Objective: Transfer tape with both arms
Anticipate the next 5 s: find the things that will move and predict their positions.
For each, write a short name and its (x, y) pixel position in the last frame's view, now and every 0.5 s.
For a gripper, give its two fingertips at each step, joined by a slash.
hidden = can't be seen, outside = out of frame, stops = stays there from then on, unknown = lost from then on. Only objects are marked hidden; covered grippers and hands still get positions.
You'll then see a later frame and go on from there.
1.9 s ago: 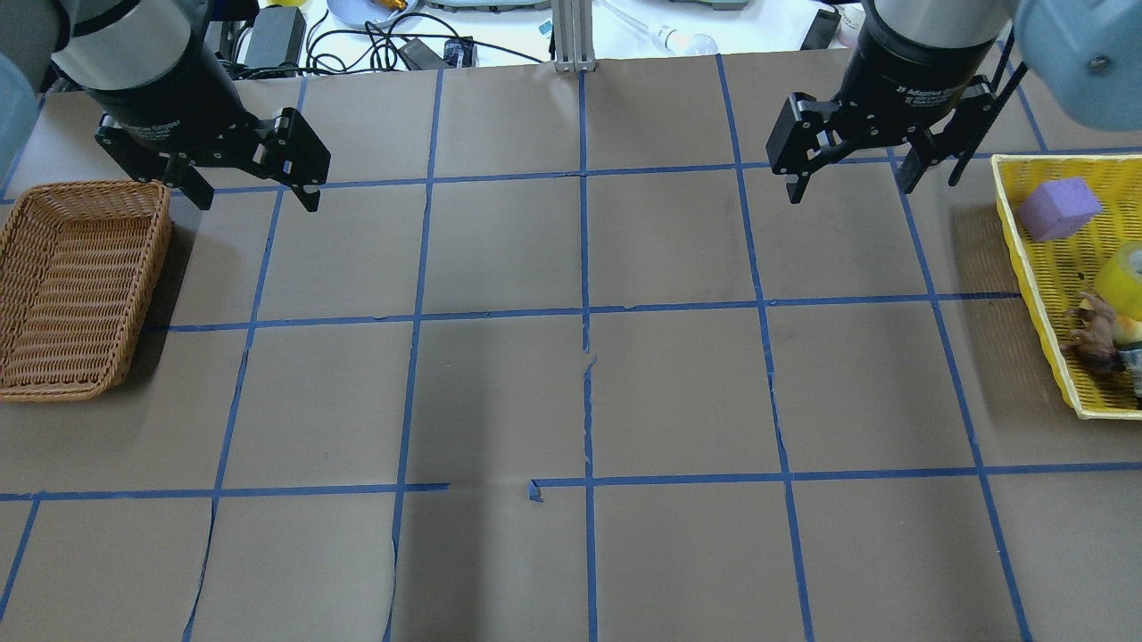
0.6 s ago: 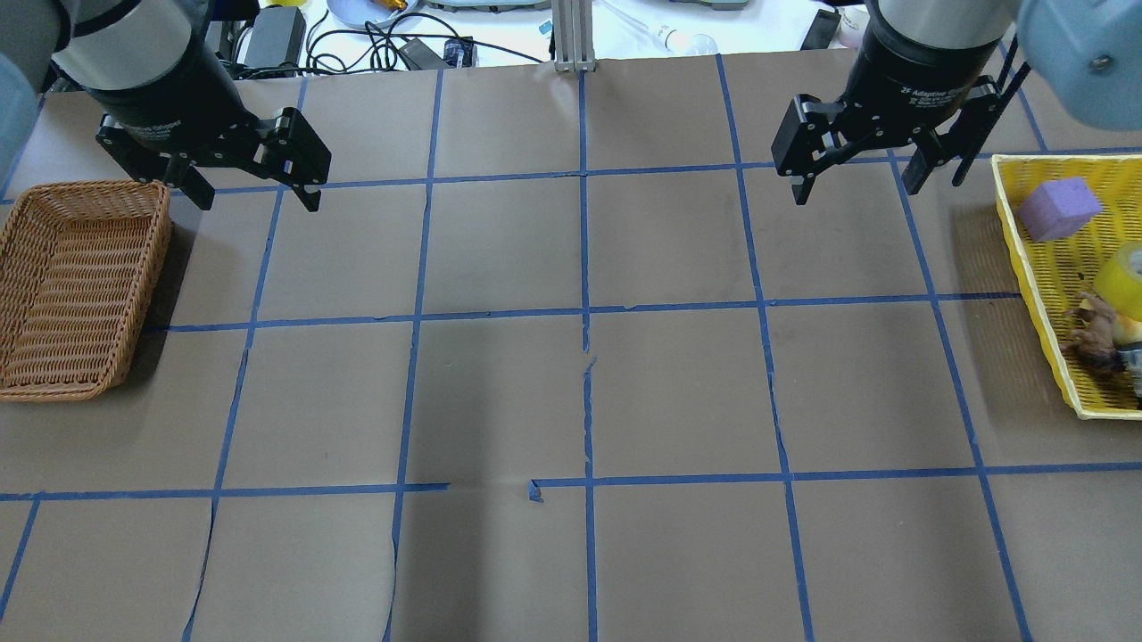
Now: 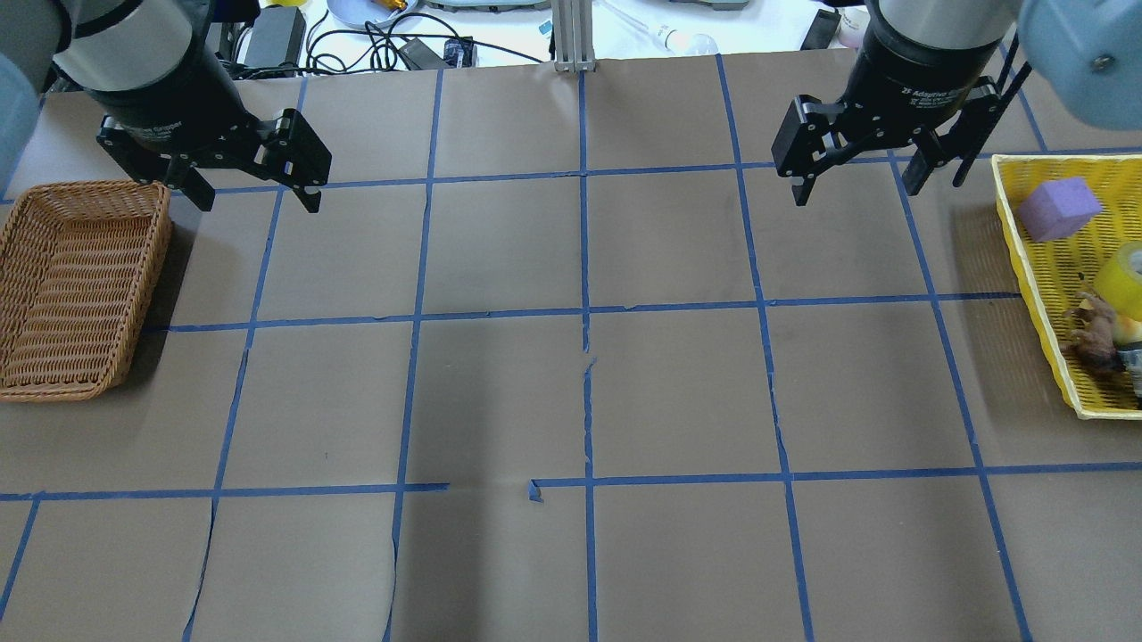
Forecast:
robot's right gripper: (803, 197)/(906, 188) (807, 193)/(910, 186) (810, 196)/(913, 190) (810, 198)/(913, 191) (860, 183)/(961, 169) (1058, 175)/outside outside (1140, 244)/outside (1123, 285)/outside outside outside

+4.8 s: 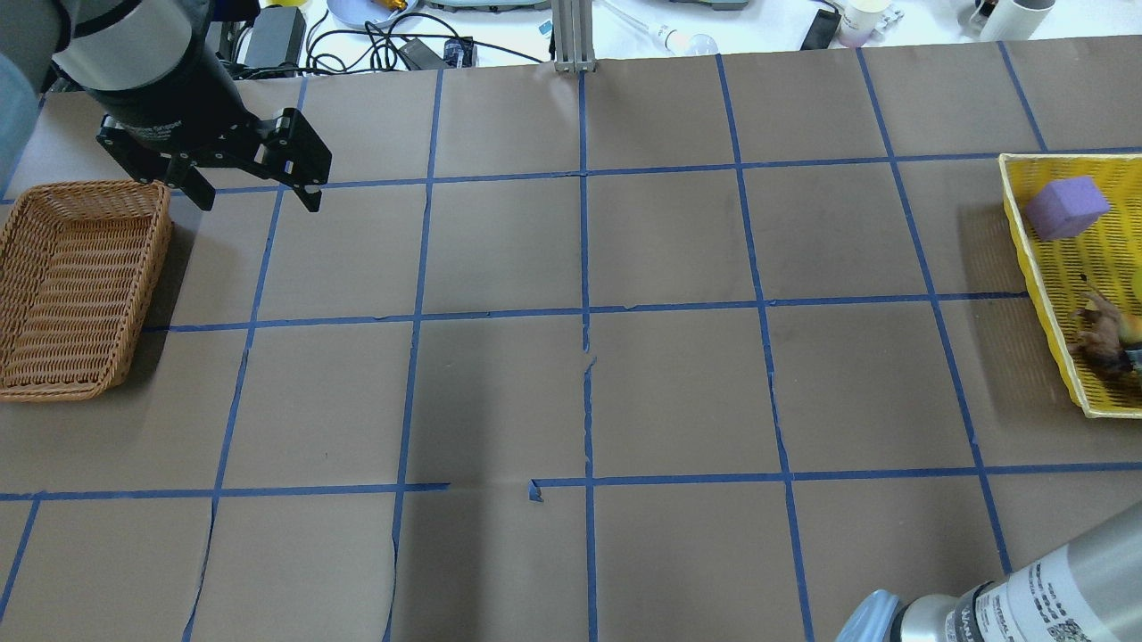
yellow tape roll: hidden hidden hidden (694, 248) (596, 289) (580, 301) stops
robot's left gripper: (216, 204)/(314, 203) (217, 204)/(315, 203) (217, 204)/(314, 204) (218, 204)/(315, 204) (218, 204)/(315, 204) (217, 205)/(314, 205) (218, 205)/(315, 205) (259, 219)/(351, 209) (404, 233)/(481, 222) (499, 271)/(564, 265) (524, 300)/(581, 298)
robot's right gripper: outside outside (878, 197)/(896, 194) (641, 241)/(657, 241) (562, 279)/(576, 281) (547, 288)/(562, 291) (532, 264)/(576, 273) (627, 196)/(704, 205) (765, 192)/(860, 193) (796, 216)/(898, 212) (796, 226)/(895, 214)

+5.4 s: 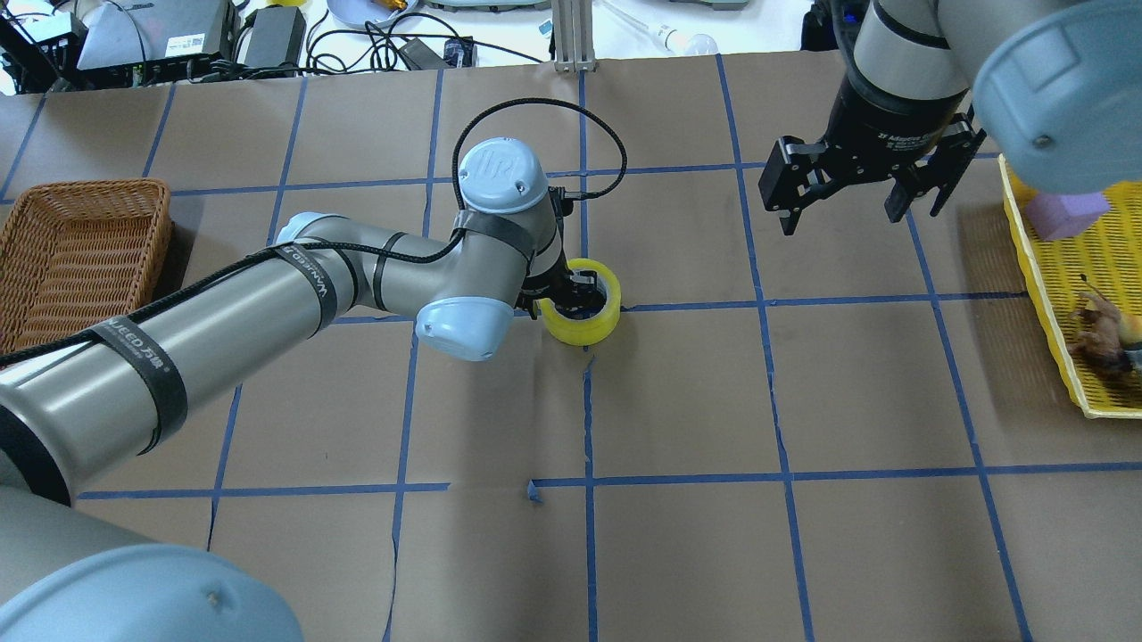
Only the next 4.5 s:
yellow tape roll: (580, 301) (538, 282) (372, 216) (145, 231) (75, 256) (77, 278) (84, 285) stops
robot's left gripper: (535, 312)/(570, 311) (510, 284)/(525, 283) (332, 215)/(348, 214) (91, 225)/(107, 226) outside/(12, 249) (40, 266)/(52, 268) (39, 223)/(80, 232) (166, 145)/(232, 150) (270, 189)/(359, 186) (248, 218)/(347, 213)

